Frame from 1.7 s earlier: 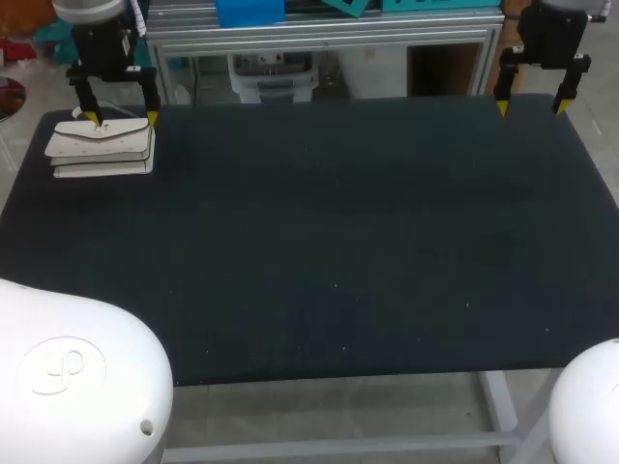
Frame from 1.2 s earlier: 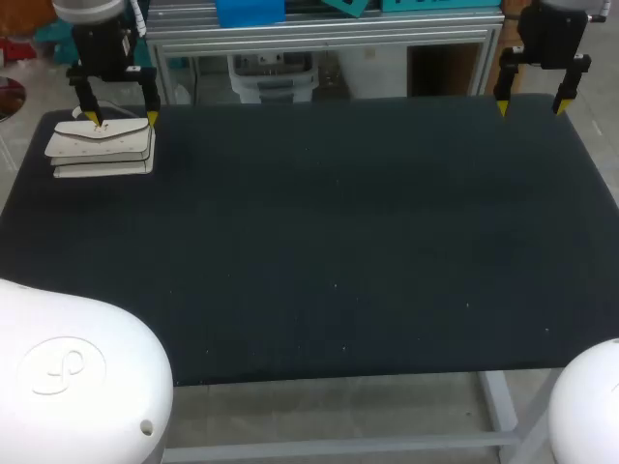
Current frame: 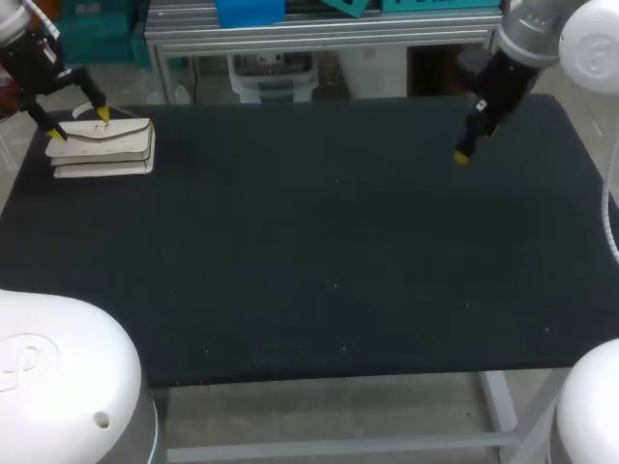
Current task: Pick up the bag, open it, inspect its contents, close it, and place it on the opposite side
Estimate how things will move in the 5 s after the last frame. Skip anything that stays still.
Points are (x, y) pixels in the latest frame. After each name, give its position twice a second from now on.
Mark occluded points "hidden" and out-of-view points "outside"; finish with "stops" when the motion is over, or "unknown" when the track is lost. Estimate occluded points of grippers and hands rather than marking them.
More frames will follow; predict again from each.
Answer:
white handbag: (102, 146) (102, 146) (102, 146) (102, 146) (104, 147) (111, 150) (126, 157) (148, 166) (170, 175) (202, 187) (237, 198)
robot's left gripper: (82, 124) (70, 126) (69, 123) (43, 131) (49, 140) (55, 143) (85, 154) (117, 155) (125, 161) (157, 172) (188, 184)
robot's right gripper: (476, 142) (454, 176) (449, 183) (435, 198) (421, 206) (415, 208) (415, 206) (415, 213) (419, 217) (411, 220) (414, 223)

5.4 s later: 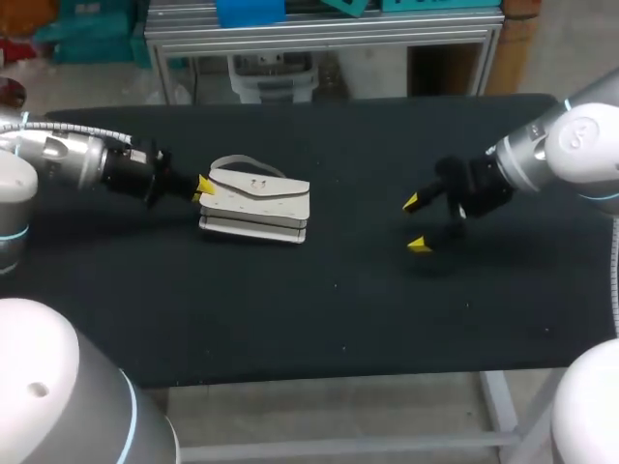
white handbag: (254, 203) (271, 209) (288, 215) (303, 223) (309, 226) stops
robot's left gripper: (206, 191) (206, 192) (233, 204) (251, 220) (256, 223) (228, 203) (218, 184) (213, 180) (214, 175) (218, 187) (223, 186)
robot's right gripper: (414, 225) (415, 225) (411, 225) (411, 225) (411, 225) (405, 216) (389, 211) (378, 214) (368, 220) (358, 224) (353, 226)

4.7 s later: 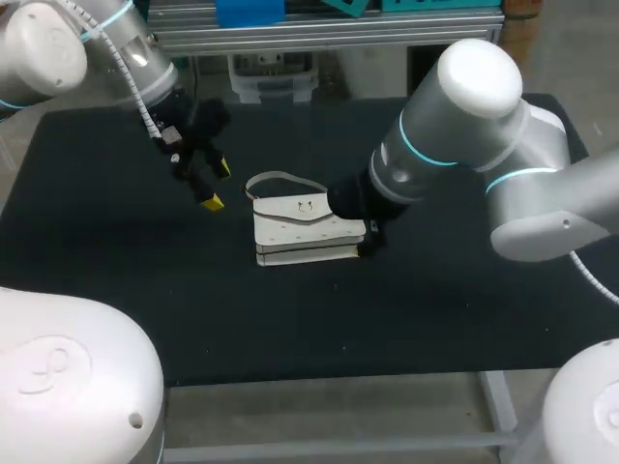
robot's left gripper: (219, 185) (226, 190) (230, 195) (238, 188) (250, 197) (262, 208) (274, 213) (279, 213) (284, 205) (282, 183) (284, 179)

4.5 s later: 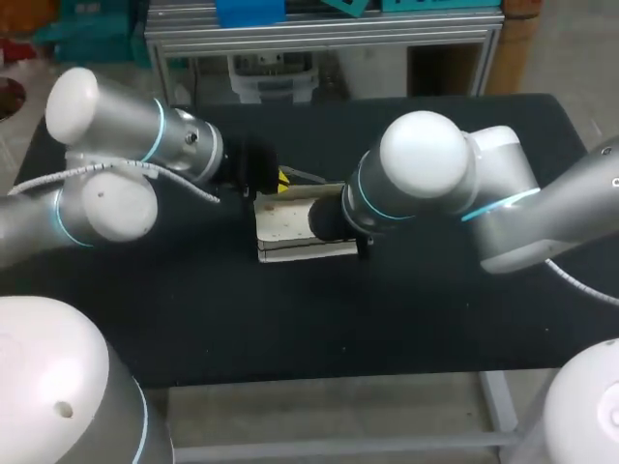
white handbag: (309, 220) (309, 220) (309, 220) (309, 220) (307, 217) (307, 211) (307, 199) (311, 195) (315, 190) (316, 186) (316, 183)
robot's left gripper: (282, 183) (284, 179) (287, 192) (290, 186) (290, 182) (291, 172) (291, 151) (288, 143) (296, 141) (300, 138) (298, 132)
robot's right gripper: (345, 226) (345, 227) (345, 227) (345, 227) (345, 227) (344, 226) (351, 209) (363, 195) (360, 173) (345, 163) (346, 188)

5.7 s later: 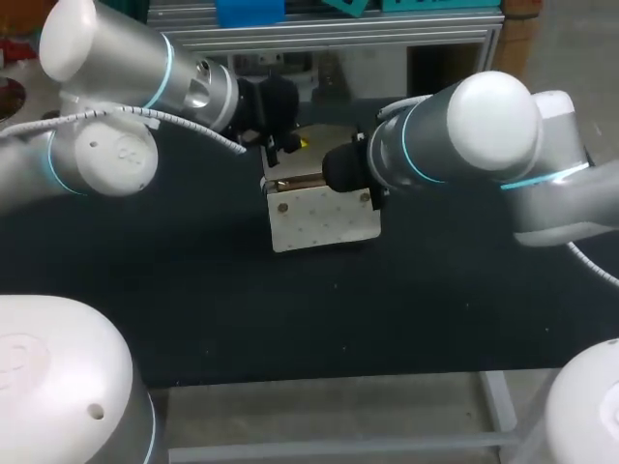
robot's right gripper: (350, 170) (339, 177) (342, 174) (340, 180) (340, 176) (339, 186) (344, 189) stops

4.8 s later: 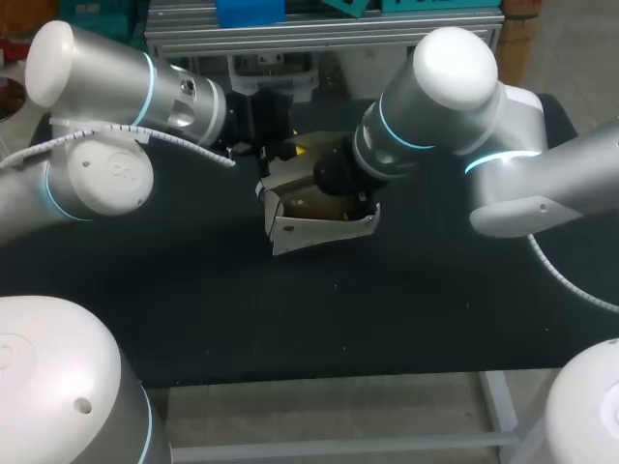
white handbag: (319, 193) (320, 192) (320, 192) (321, 196) (322, 200) (323, 213) (324, 220) (325, 223) (326, 228) stops
robot's left gripper: (299, 145) (299, 145) (301, 146) (304, 149) (303, 154) (306, 173) (307, 180) (308, 186) (312, 191) stops
robot's right gripper: (343, 191) (343, 190) (342, 175) (349, 172) (366, 198) (368, 213) (367, 223) (364, 242) (367, 248) (363, 243) (363, 244)

